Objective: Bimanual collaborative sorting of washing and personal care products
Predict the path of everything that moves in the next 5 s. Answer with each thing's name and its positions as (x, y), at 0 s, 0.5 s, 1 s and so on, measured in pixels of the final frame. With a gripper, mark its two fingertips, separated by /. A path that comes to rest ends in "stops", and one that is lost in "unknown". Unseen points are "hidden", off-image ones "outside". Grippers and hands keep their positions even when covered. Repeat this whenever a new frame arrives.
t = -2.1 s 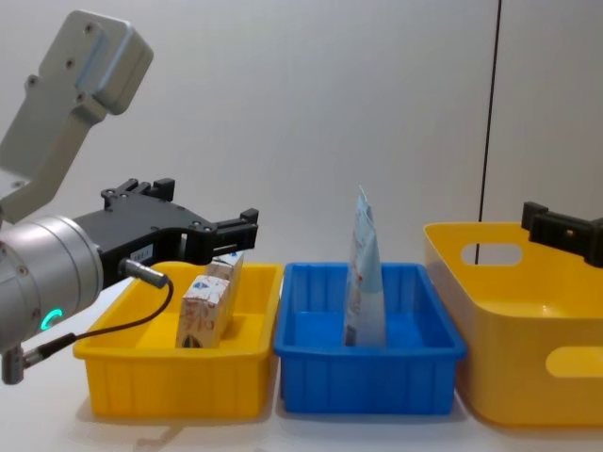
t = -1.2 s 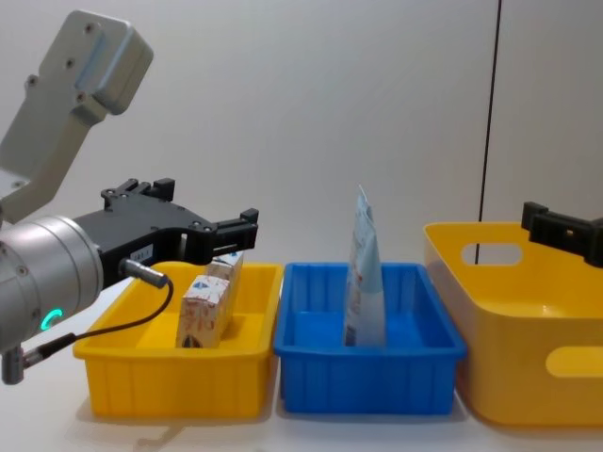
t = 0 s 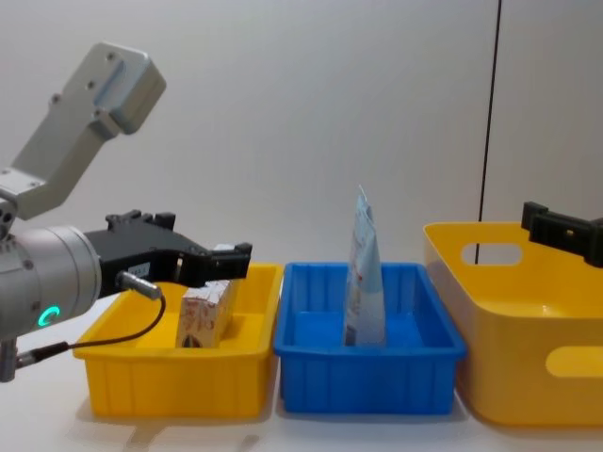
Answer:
white pack with red floral print: (203, 320) (203, 320) (203, 320) (203, 320) (203, 320) (203, 320) (203, 320) (203, 320) (201, 319) (197, 317) (190, 300)
left gripper: (169, 220)/(246, 251) (155, 256)/(230, 286) (137, 278)/(213, 308) (145, 288)/(222, 317) (147, 290)/(222, 315) (152, 291)/(227, 314) (156, 292)/(229, 313) (161, 293)/(231, 312) (172, 294)/(230, 310) (185, 297)/(221, 307) (185, 277)/(211, 286)

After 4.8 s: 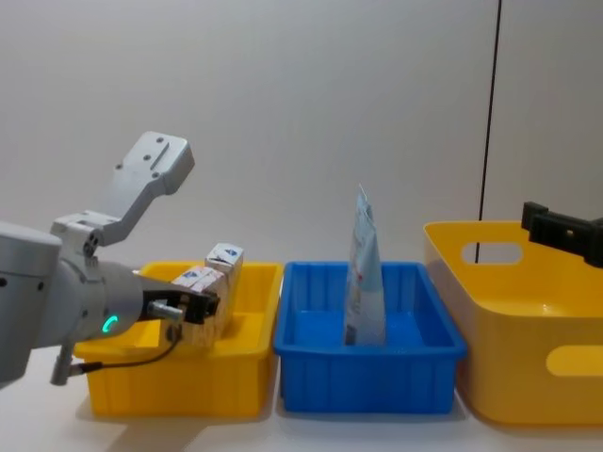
white pack with red floral print: (193, 312) (184, 276) (185, 235) (191, 207) (224, 201) (263, 224) (273, 248) (273, 256) stops
left gripper: (189, 292)/(215, 300) (177, 248)/(204, 257) (172, 207)/(203, 218) (173, 169)/(205, 189) (207, 158)/(236, 180) (248, 177)/(271, 202) (260, 197)/(280, 225) (259, 204)/(278, 234) (260, 205)/(278, 236) stops
right gripper: (526, 215)/(601, 203) (526, 215)/(601, 203) (526, 215)/(601, 203) (526, 215)/(601, 203) (526, 215)/(601, 203) (526, 215)/(601, 203) (526, 215)/(601, 203) (526, 215)/(601, 203) (529, 215)/(601, 203) (533, 215)/(601, 203) (525, 199)/(601, 187)

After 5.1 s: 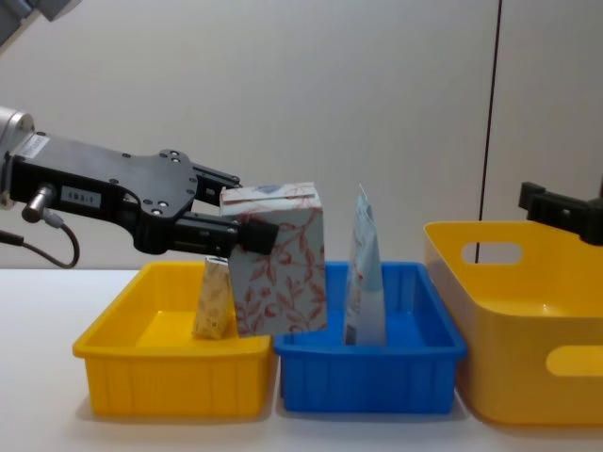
right gripper: (523, 195)/(601, 184) (491, 187)/(559, 174) (460, 200)/(511, 178) (436, 228)/(468, 193) (415, 269)/(428, 218) (394, 315)/(390, 250) (367, 313)/(367, 249) (342, 312)/(347, 249) (317, 316)/(323, 252) (296, 320)/(305, 255) (281, 326)/(293, 259)

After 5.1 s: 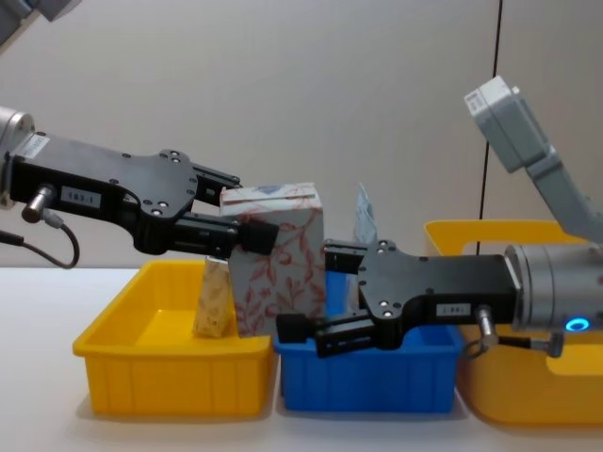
white pack with red floral print: (275, 259) (273, 262) (272, 266) (286, 258) (347, 234) (425, 200) (492, 169) (546, 144) (553, 146) (525, 153) (527, 143)
left gripper: (261, 205)/(277, 238) (265, 204)/(277, 242) (270, 202)/(277, 246) (270, 195)/(275, 254) stops
right gripper: (278, 328)/(291, 260) (271, 321)/(283, 268) (264, 314)/(276, 277) (278, 304)/(289, 270) (335, 279)/(345, 248) (410, 242)/(422, 216) (473, 206)/(491, 186) (525, 177)/(548, 163) (533, 177)/(557, 165) (507, 182)/(531, 172) (510, 170)/(533, 161)

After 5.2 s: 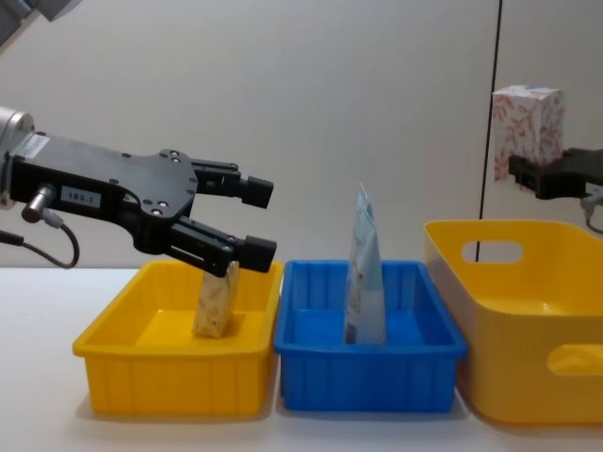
white pack with red floral print: (528, 138) (522, 155) (523, 174) (524, 189) (526, 230) (529, 288) (532, 347) stops
right gripper: (511, 165)/(534, 157) (506, 180)/(530, 173) (509, 198)/(532, 192) (510, 214)/(533, 208) (507, 211)/(542, 205) (502, 195)/(555, 189) (497, 179)/(569, 173) (502, 156)/(577, 150) (500, 157)/(578, 150) (473, 191)/(554, 181) (438, 223)/(517, 209)

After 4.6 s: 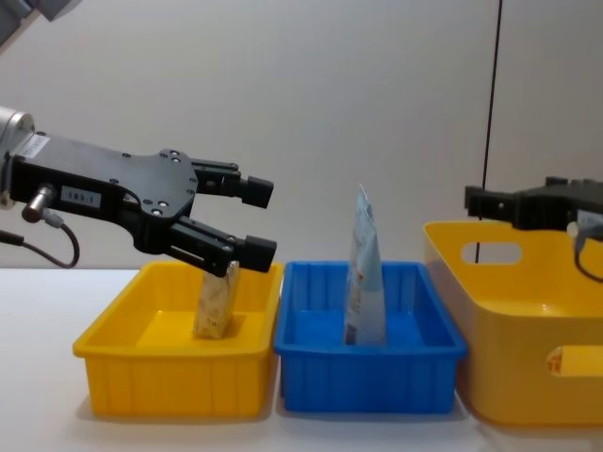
light blue stand-up pouch: (365, 281) (365, 281) (365, 281) (365, 281) (365, 281) (365, 281) (365, 281) (365, 281) (365, 281) (356, 282) (350, 280)
right gripper: (467, 198)/(548, 186) (431, 229)/(509, 215) (404, 257)/(481, 238) (383, 274)/(459, 251) (377, 272)/(452, 250) (366, 268)/(440, 247) (346, 264)/(419, 243) (333, 263)/(404, 242) (331, 259)/(385, 243) (341, 256)/(366, 248) (343, 251)/(357, 247)

